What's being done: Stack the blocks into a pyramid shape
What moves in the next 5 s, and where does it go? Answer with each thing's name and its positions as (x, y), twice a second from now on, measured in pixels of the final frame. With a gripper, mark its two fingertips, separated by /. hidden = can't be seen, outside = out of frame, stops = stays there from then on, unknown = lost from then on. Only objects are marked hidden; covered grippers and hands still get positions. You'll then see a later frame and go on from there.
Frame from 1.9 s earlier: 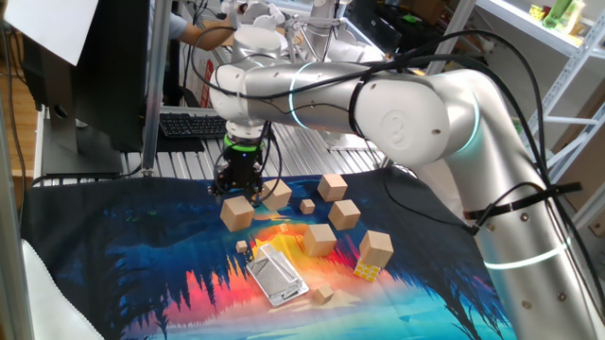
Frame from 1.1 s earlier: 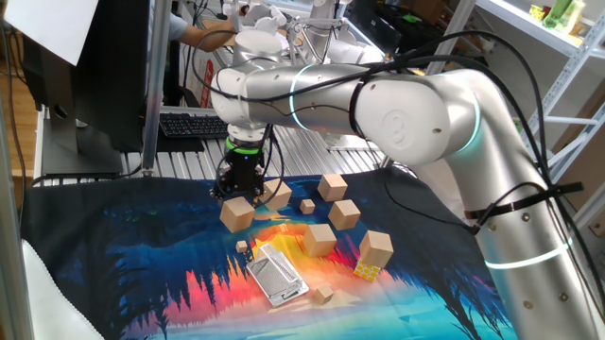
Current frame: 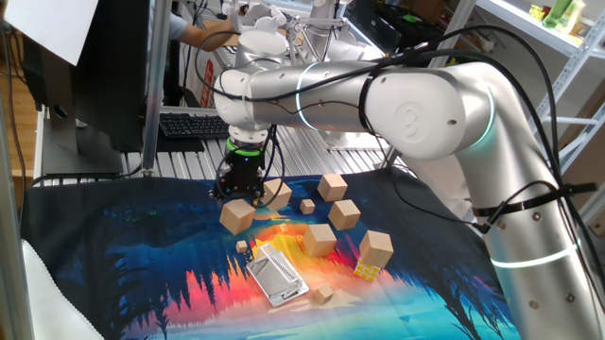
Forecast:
gripper: (221, 209)/(250, 208) (221, 210)/(250, 209) (223, 208)/(252, 209) (227, 206)/(257, 210) (227, 202)/(261, 209) (227, 198)/(261, 211) (231, 197)/(260, 213) (230, 203)/(258, 222) (232, 206)/(257, 223) stops

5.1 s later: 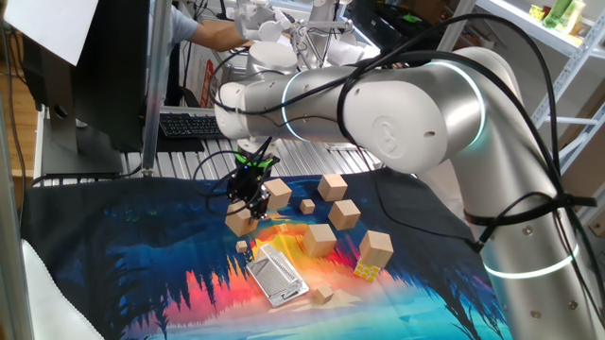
large wooden cube: (241, 218) (243, 218) (252, 216) (265, 217) (269, 216) (271, 215) (271, 215) (270, 215) (274, 215) (281, 213) (289, 211)
gripper: (234, 211)/(253, 224) (238, 210)/(254, 222) (247, 208)/(261, 221) (264, 211)/(276, 225) (268, 209)/(279, 222) (266, 209)/(280, 221) (265, 209)/(280, 222) (266, 209)/(279, 222) (266, 207)/(278, 220) (281, 201)/(292, 214) (285, 206)/(296, 219)

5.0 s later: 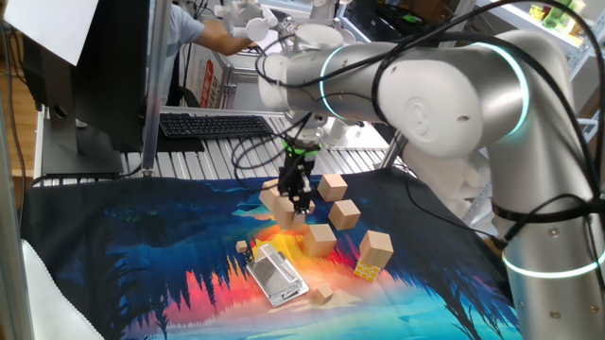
large wooden cube: (289, 211) (293, 218) (299, 228) (301, 233) (301, 236) (300, 238) stops
gripper: (287, 208)/(298, 221) (290, 214)/(301, 228) (295, 223)/(307, 237) (296, 225)/(307, 239) (296, 231)/(308, 245) (296, 231)/(308, 245) (294, 232)/(306, 246) stops

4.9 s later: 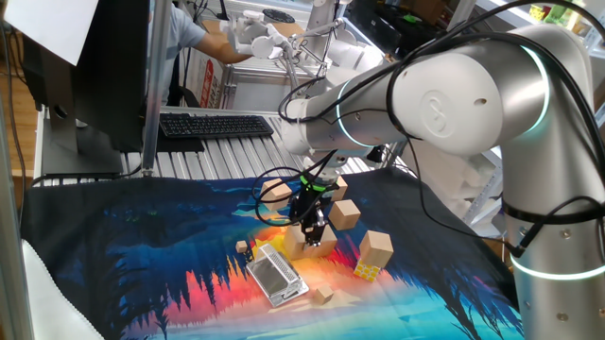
gripper: (295, 235)/(306, 249) (295, 235)/(306, 250) (294, 234)/(305, 249) (294, 235)/(305, 250) (293, 231)/(307, 252) (293, 229)/(308, 249) (296, 219)/(313, 238) (300, 212)/(318, 231) (303, 201)/(324, 218) (310, 191)/(331, 207) (314, 190)/(336, 205)

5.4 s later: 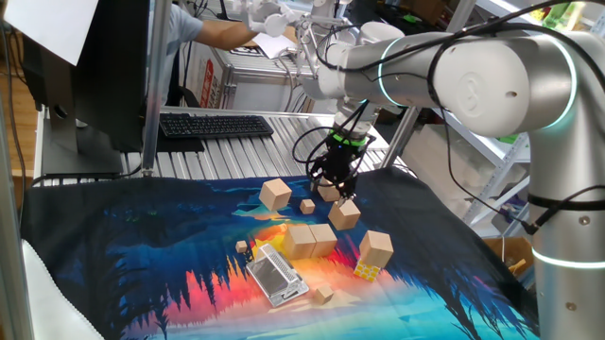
gripper: (315, 191)/(338, 206) (314, 191)/(338, 206) (313, 191)/(337, 205) (314, 192)/(338, 207) (314, 186)/(333, 196) (320, 176)/(342, 189) (335, 171)/(352, 186) (340, 171)/(359, 190) (341, 178)/(360, 197) (344, 187)/(364, 208) (344, 187)/(363, 207)

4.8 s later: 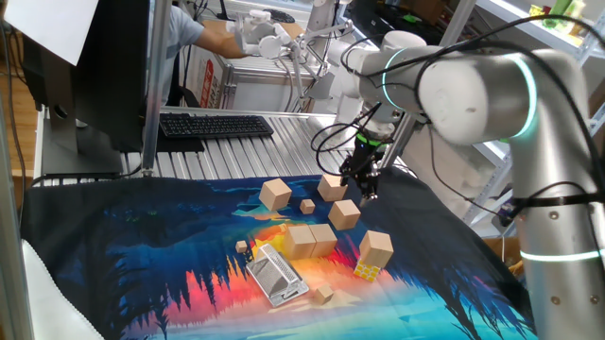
gripper: (343, 186)/(362, 205) (345, 190)/(365, 211) (341, 193)/(358, 212) (340, 196)/(356, 214) (338, 196)/(355, 217) (337, 200)/(355, 221) (339, 205)/(352, 220) (344, 208)/(355, 221) (344, 209)/(354, 221) (344, 214)/(354, 227) (345, 218)/(355, 231)

